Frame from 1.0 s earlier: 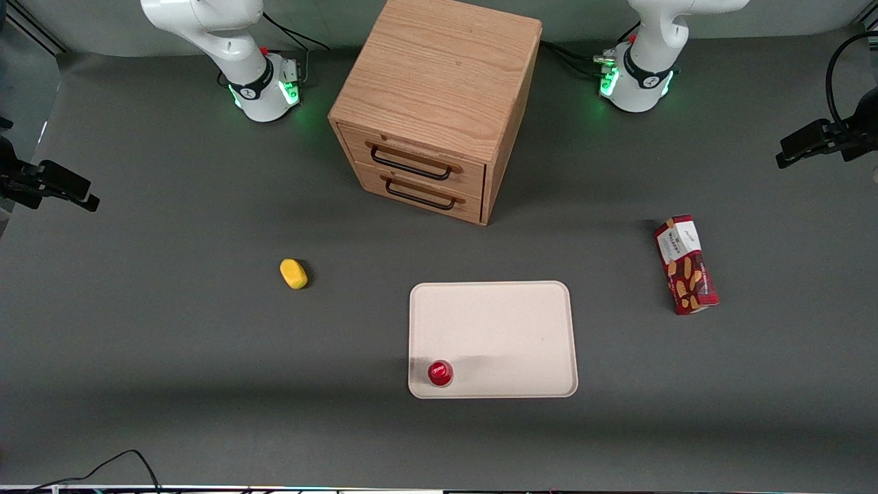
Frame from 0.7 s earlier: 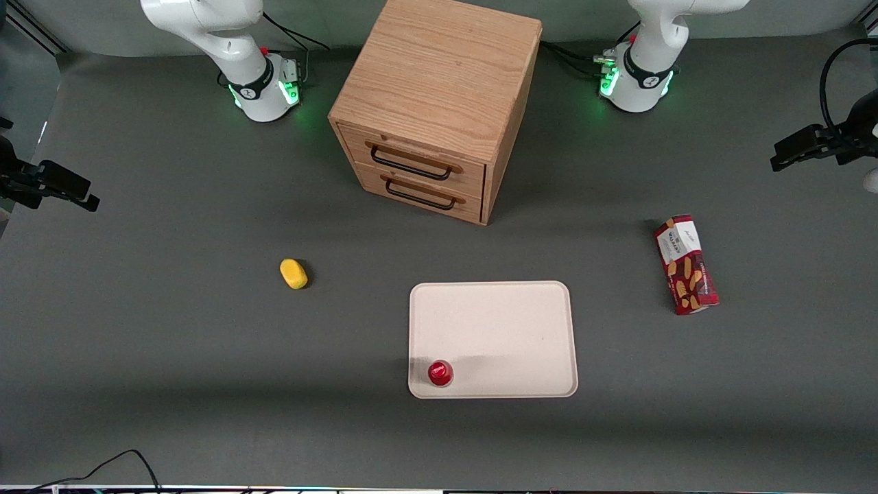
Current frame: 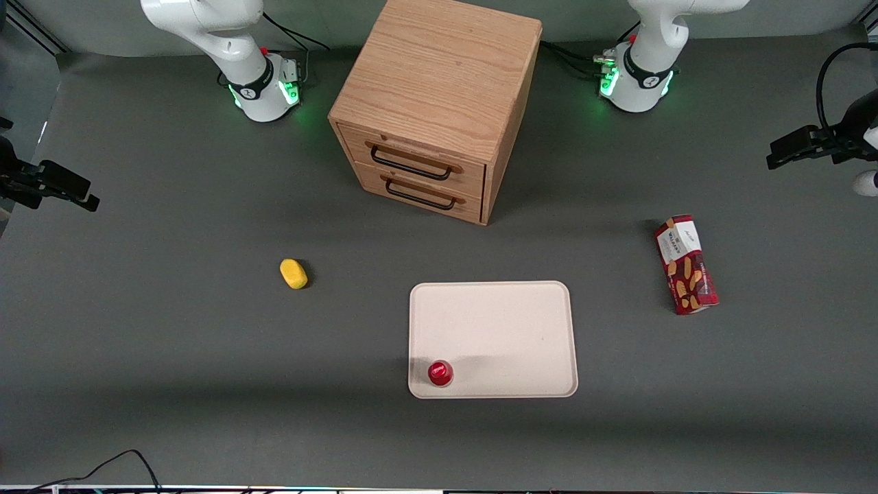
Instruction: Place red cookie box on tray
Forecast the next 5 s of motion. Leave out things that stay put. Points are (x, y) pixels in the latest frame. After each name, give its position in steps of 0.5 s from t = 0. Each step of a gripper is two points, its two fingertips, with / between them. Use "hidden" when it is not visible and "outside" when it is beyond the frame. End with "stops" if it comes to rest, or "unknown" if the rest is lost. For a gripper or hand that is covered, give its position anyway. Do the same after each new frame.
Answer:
red cookie box: (686, 265) (686, 265) (686, 265) (686, 265) (685, 261) (682, 242) (723, 182) (656, 225) (564, 299) (550, 324) (544, 329)
gripper: (771, 163)/(831, 158) (748, 195)/(801, 190) (707, 249)/(748, 243) (682, 282)/(720, 275) (684, 280)/(696, 278) (683, 257)/(689, 256) (723, 205)/(731, 204) (654, 248)/(661, 246) (571, 318)/(577, 315) (555, 340)/(561, 338) (548, 345)/(554, 343)

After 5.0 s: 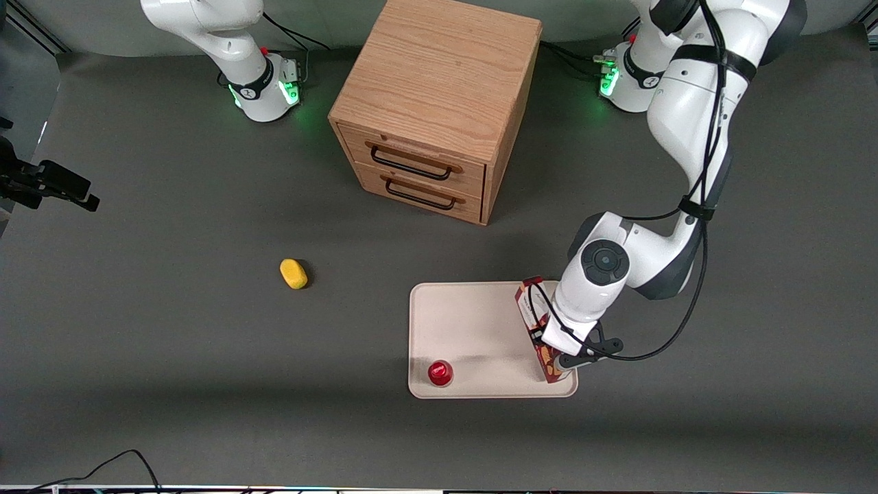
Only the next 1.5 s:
gripper: (548, 345)/(554, 343) (540, 345)/(560, 338) (565, 302)/(608, 291) (647, 244)/(699, 238)

